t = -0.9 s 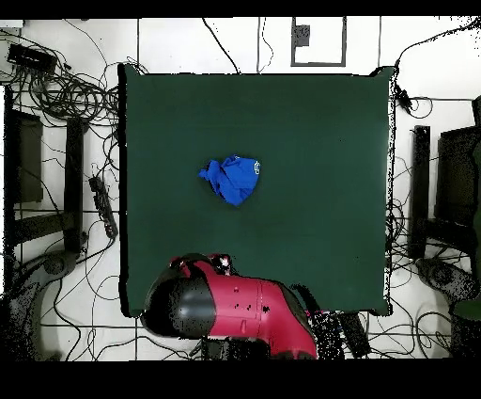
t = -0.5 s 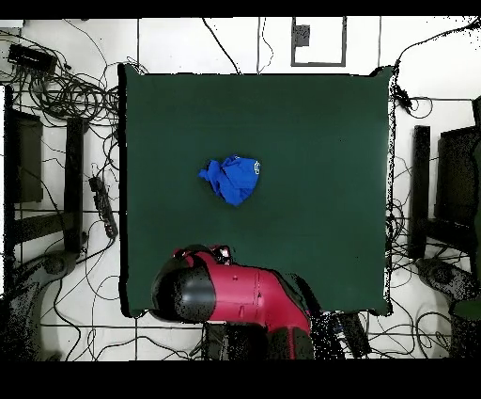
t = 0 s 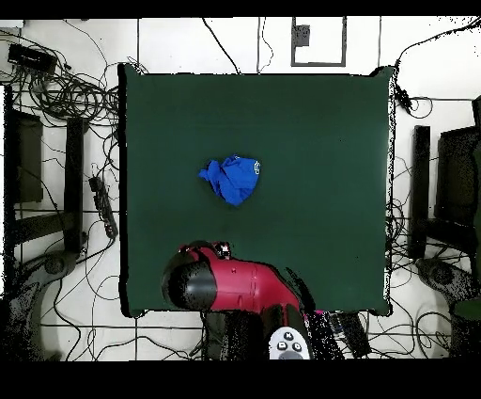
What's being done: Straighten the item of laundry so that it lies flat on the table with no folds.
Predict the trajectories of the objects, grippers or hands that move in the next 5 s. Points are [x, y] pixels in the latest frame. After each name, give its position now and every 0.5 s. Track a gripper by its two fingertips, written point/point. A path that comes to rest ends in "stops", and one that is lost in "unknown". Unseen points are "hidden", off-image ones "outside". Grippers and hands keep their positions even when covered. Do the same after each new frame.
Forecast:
blue garment with white logo: [233, 178] [233, 178] [233, 178] [233, 178] [233, 178] [234, 178] [240, 186] [249, 200] [261, 206] [276, 199] [270, 217]
gripper: [203, 245]/[218, 244] [207, 227]/[222, 226] [216, 193]/[230, 192] [219, 175]/[234, 172] [223, 173]/[238, 171] [235, 174]/[237, 174] [242, 178]/[243, 178] [244, 199]/[246, 198] [265, 207]/[267, 207] [295, 194]/[297, 194] [283, 222]/[285, 222]

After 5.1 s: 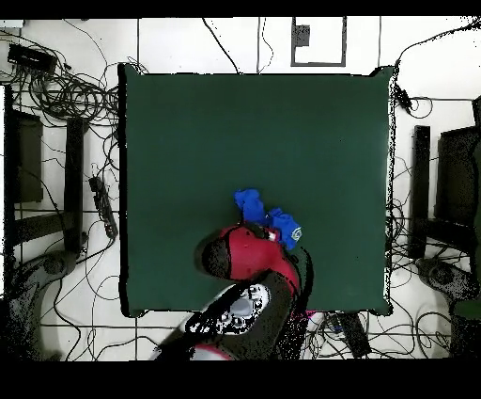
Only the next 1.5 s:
blue garment with white logo: [268, 221] [265, 206] [269, 196] [273, 180]
gripper: [271, 226]/[273, 227] [260, 194]/[262, 194] [266, 180]/[267, 180] [267, 157]/[269, 157]

